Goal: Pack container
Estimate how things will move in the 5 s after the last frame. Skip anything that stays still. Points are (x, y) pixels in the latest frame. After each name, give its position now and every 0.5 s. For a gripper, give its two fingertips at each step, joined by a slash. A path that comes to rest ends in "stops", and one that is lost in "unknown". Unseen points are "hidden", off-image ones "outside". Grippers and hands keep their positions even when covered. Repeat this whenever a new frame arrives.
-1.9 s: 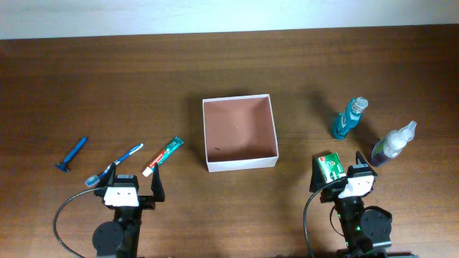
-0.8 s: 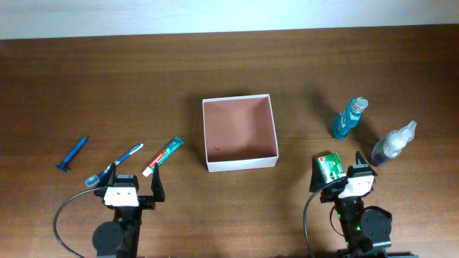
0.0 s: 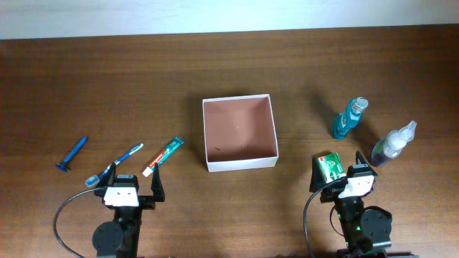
robot's left gripper: (116, 164)/(155, 164) (116, 164)/(155, 164) (116, 164)/(155, 164) (117, 165)/(155, 165) (108, 159)/(149, 159) (105, 154)/(147, 153) (103, 154)/(146, 153) (109, 155)/(150, 153) stops
robot's right gripper: (315, 159)/(352, 154) (315, 159)/(352, 154) (315, 159)/(352, 154) (315, 160)/(352, 155) (325, 146)/(366, 142) (327, 142)/(369, 138) (334, 112)/(375, 116) (336, 107)/(373, 115) (333, 109)/(368, 118) stops

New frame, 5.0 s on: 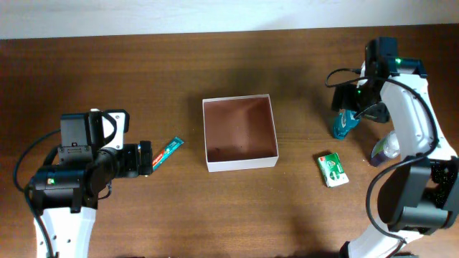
teal mouthwash bottle: (349, 118) (349, 118) (349, 118) (352, 115) (297, 109) (244, 113) (224, 115) (216, 115) stops
robot's right gripper: (336, 109)/(367, 117) (343, 112)/(359, 116) (346, 113)/(355, 115) (348, 111)/(356, 113) (296, 111)/(305, 109) (237, 107)/(245, 105) (217, 116)/(224, 115) (208, 115)/(227, 112) (221, 105)/(250, 99) (405, 101)/(442, 131) (388, 130)/(421, 153)

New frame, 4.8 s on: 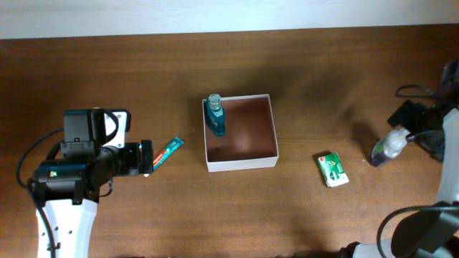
clear pump bottle with purple liquid: (392, 145) (392, 145) (392, 145) (382, 143) (348, 108) (289, 102) (255, 112) (249, 114) stops
robot's right gripper: (394, 128)/(427, 153) (390, 130)/(413, 147) (396, 135)/(405, 141) (399, 138)/(402, 139) (373, 100)/(377, 101) (293, 95)/(297, 94) (259, 102)/(262, 102) (247, 104)/(265, 103) (245, 99)/(265, 94) (334, 120)/(374, 127) (328, 165)/(362, 168)

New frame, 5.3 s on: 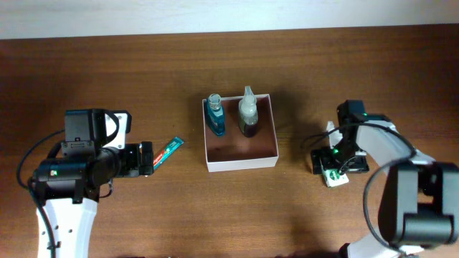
green and white soap box: (333, 170) (335, 169) (333, 163) (329, 153) (329, 152) (329, 152) (329, 152) (329, 152) (330, 153) (327, 138) (312, 120)
robot's right gripper: (315, 172)/(346, 172) (323, 171)/(343, 170) (327, 164)/(336, 164) (343, 120)/(349, 120) (326, 135)/(354, 135) (313, 150)/(338, 149) (313, 154)/(337, 154) (322, 155)/(332, 154) (323, 155)/(332, 155) (334, 134)/(336, 134) (310, 115)/(312, 114)

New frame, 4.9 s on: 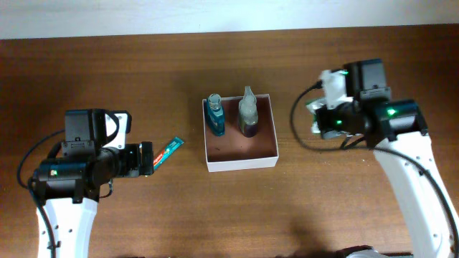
green and white soap box: (323, 117) (257, 136) (250, 141) (247, 145) stops
robot's left gripper: (113, 157)/(152, 155) (113, 157)/(152, 155) (113, 157)/(152, 155) (113, 158)/(152, 156) (119, 138)/(159, 143) (143, 144)/(175, 153) (147, 153)/(177, 161) (156, 162)/(166, 165) (155, 159)/(169, 163) (160, 162)/(168, 165) (162, 159)/(164, 160)
robot's right gripper: (321, 117)/(323, 116) (257, 136)/(258, 135) (253, 149)/(261, 128) (283, 117)/(315, 98) (357, 141)/(397, 157) (352, 160)/(389, 178) stops

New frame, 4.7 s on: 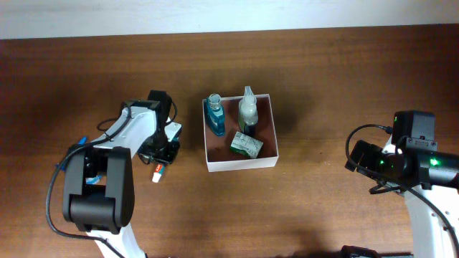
teal and red toothpaste tube: (164, 158) hidden hidden hidden hidden (237, 159) stops
blue and white toothbrush: (114, 165) (114, 165) (114, 165) (114, 165) (114, 165) (114, 165) (115, 165) (118, 168) (121, 169) (127, 156) hidden
robot's left gripper: (161, 164)/(166, 165) (160, 148)/(161, 148) (220, 122)/(222, 124) (235, 139)/(240, 146) (209, 114)/(229, 136) (83, 137)/(119, 135) (104, 162)/(134, 162) (121, 162)/(128, 162) (124, 162)/(125, 162) (127, 148)/(128, 148) (216, 133)/(217, 134)

